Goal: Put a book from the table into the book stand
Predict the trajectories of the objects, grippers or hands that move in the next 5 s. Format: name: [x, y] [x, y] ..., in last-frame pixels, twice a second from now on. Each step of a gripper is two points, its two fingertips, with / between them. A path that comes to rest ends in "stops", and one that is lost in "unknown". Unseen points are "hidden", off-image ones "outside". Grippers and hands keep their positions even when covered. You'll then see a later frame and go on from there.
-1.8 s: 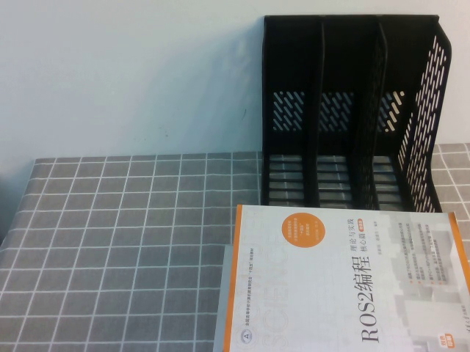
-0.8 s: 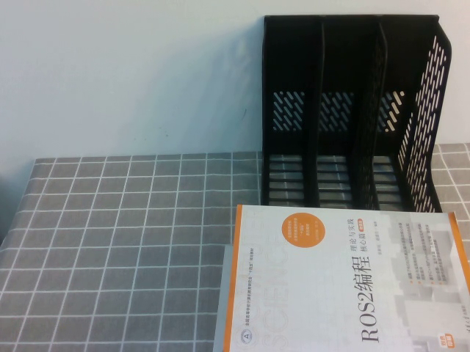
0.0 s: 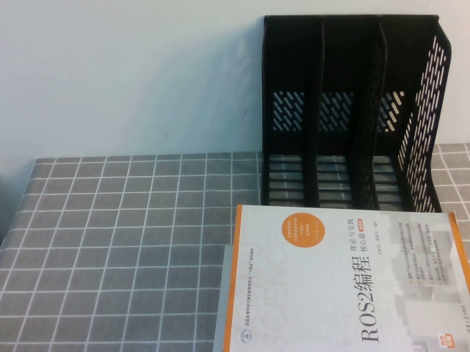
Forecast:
white and orange ROS2 book: [351, 286] [351, 286] [351, 286] [351, 286] [351, 286] [351, 286] [351, 286] [351, 286] [346, 285] [341, 284] [336, 282]

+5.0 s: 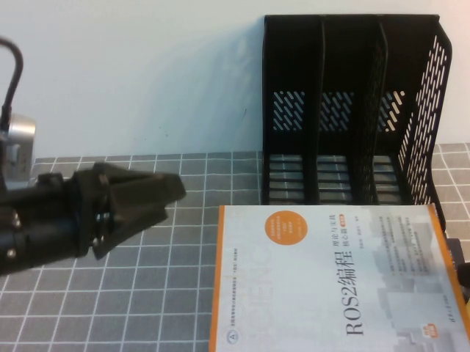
white and orange ROS2 book: [336, 282] [320, 279] [304, 279] [304, 279] [304, 279] [304, 278] [301, 268] [266, 182] [231, 96] [236, 85] [249, 95]
left gripper: [182, 187]/[166, 211] [162, 162]/[154, 195] [170, 220]/[156, 253] [207, 238]/[192, 269] [220, 251]/[208, 272] [227, 265]/[219, 274] [228, 247]/[220, 256] [207, 151]/[198, 159] [186, 54]/[176, 62] [199, 47]/[188, 53] [219, 61]/[207, 65]
right gripper: [457, 271]/[459, 281] [438, 261]/[440, 271] [422, 263]/[423, 274] [422, 261]/[423, 272] [422, 260]/[423, 271] [422, 260]/[423, 271] [424, 230]/[425, 240] [433, 210]/[435, 220] [442, 190]/[444, 201] [444, 186]/[446, 197] [443, 186]/[445, 197]

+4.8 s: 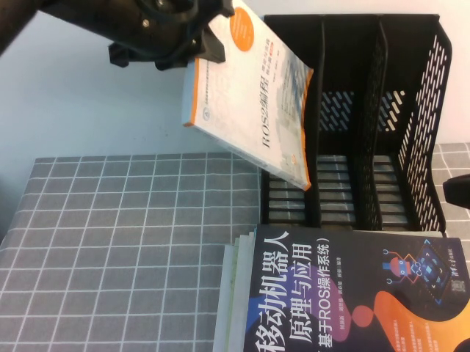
white and orange ROS2 book: [251, 92] [247, 100] [247, 94] [246, 84] [271, 103] [295, 122] stops
left gripper: [222, 54]/[210, 59] [215, 70]/[203, 73] [217, 62]/[206, 65] [215, 48]/[203, 52] [252, 25]/[232, 39] [289, 1]/[261, 26] outside outside outside [143, 107]/[145, 175] [22, 143]/[26, 268]
right gripper: [444, 186]/[446, 197] [443, 186]/[445, 197] [446, 180]/[449, 191] [448, 177]/[450, 188] [435, 188]/[437, 200] [422, 199]/[424, 211] outside outside outside outside outside

